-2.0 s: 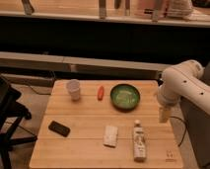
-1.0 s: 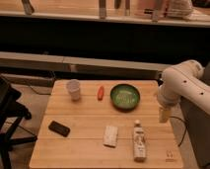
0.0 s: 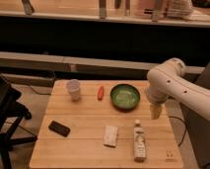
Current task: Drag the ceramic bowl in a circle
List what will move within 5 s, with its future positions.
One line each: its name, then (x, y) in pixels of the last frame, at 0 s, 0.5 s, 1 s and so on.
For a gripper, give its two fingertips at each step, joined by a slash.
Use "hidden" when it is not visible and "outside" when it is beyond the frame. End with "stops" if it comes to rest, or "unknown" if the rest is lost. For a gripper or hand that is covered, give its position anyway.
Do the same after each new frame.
robot's right gripper: (155, 118)/(147, 96) (153, 118)/(144, 96) (150, 116)/(140, 95) (150, 116)/(139, 95) (149, 116)/(137, 96) (147, 116)/(135, 96) (144, 116)/(133, 97) (143, 117)/(131, 98) (142, 118)/(130, 100) (142, 120)/(130, 102) (141, 120)/(130, 103)

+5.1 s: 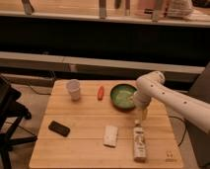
green ceramic bowl: (125, 97) (125, 97) (125, 97) (125, 97) (125, 97) (125, 97) (123, 101) (116, 106) (107, 108) (100, 108) (95, 107)
robot's right gripper: (141, 121)/(130, 103) (141, 122)/(129, 104) (140, 123)/(128, 105) (139, 123)/(127, 106) (138, 124)/(126, 108) (138, 125)/(126, 109) (133, 121)/(128, 114) (128, 119)/(127, 118) (120, 119)/(119, 118) (110, 119)/(110, 118) (107, 117)/(106, 116)

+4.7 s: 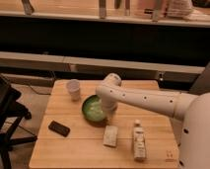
green ceramic bowl: (97, 108) (94, 106) (93, 106) (91, 105) (92, 104) (93, 104) (93, 104) (95, 104) (97, 104) (98, 104) (99, 106)
robot's right gripper: (109, 119)/(108, 118) (106, 116)/(105, 115) (104, 114)/(103, 113) (104, 113)/(103, 112) (102, 113)/(101, 112) (106, 113)/(105, 112) (106, 114)/(105, 113) (105, 113)/(104, 112) (107, 113)/(106, 112) (110, 114)/(109, 113) (112, 116)/(111, 115)

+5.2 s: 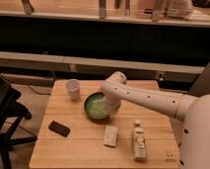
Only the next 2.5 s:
green ceramic bowl: (99, 106) (95, 107) (94, 106) (92, 106) (92, 106) (95, 105)
robot's right gripper: (111, 116)/(110, 115) (107, 116)/(106, 115) (107, 115)/(106, 114) (105, 115)/(104, 114) (104, 114)/(103, 113) (108, 114)/(107, 113)

